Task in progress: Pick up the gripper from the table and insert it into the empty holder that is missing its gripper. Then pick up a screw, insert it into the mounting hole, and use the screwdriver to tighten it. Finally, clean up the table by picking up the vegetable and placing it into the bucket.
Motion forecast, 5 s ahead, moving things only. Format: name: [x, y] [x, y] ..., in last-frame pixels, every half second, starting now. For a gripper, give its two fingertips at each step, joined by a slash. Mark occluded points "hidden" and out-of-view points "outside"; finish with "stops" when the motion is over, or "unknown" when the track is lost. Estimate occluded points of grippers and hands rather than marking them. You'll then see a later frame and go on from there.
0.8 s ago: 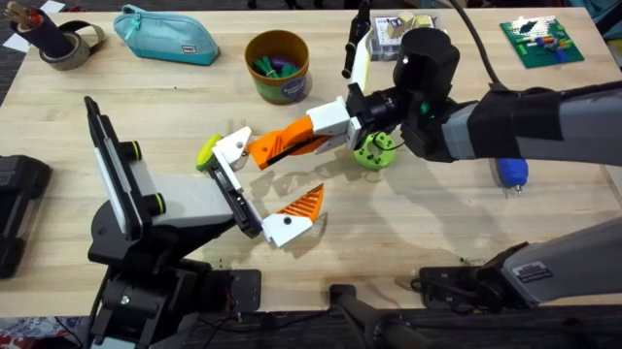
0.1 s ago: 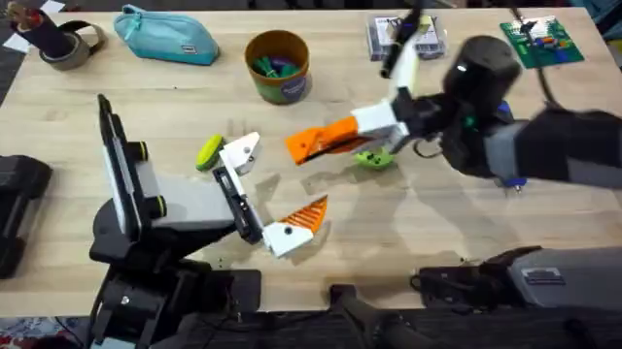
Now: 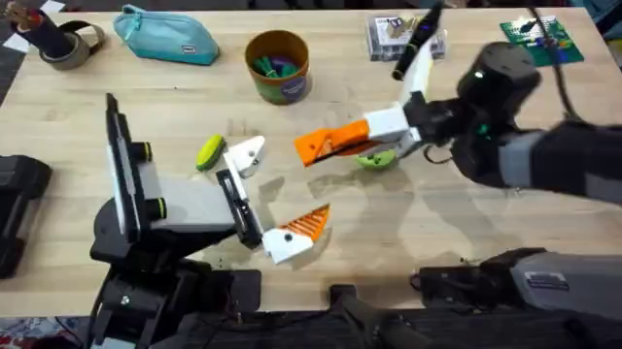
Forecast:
orange gripper finger piece: [318, 145] [321, 179] [314, 175] [312, 163] [303, 177] [306, 179] [307, 180] [304, 179] [300, 180] [297, 181] [293, 180]
left gripper: [263, 138]/[330, 204] [278, 151]/[333, 228] stops
right gripper: [320, 144]/[324, 150] [322, 178]/[325, 184] [315, 174]/[318, 179] [314, 161]/[317, 168] [306, 174]/[309, 180] [308, 176]/[311, 183] [308, 177]/[311, 184] [304, 176]/[307, 183] [300, 177]/[303, 183] [297, 177]/[300, 184] [294, 177]/[297, 184]

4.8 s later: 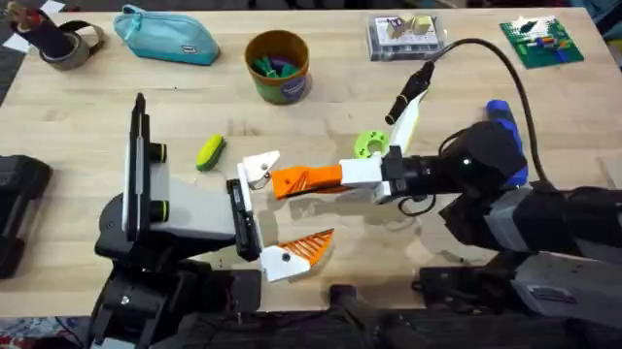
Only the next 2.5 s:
orange gripper finger piece: [294, 181] [292, 179] [290, 177] [271, 170] [267, 165] [267, 165]
right gripper: [295, 177]/[298, 184] [293, 176]/[296, 183] [291, 175]/[294, 182] [271, 168]/[275, 174] [264, 163]/[269, 171] [264, 162]/[269, 172]

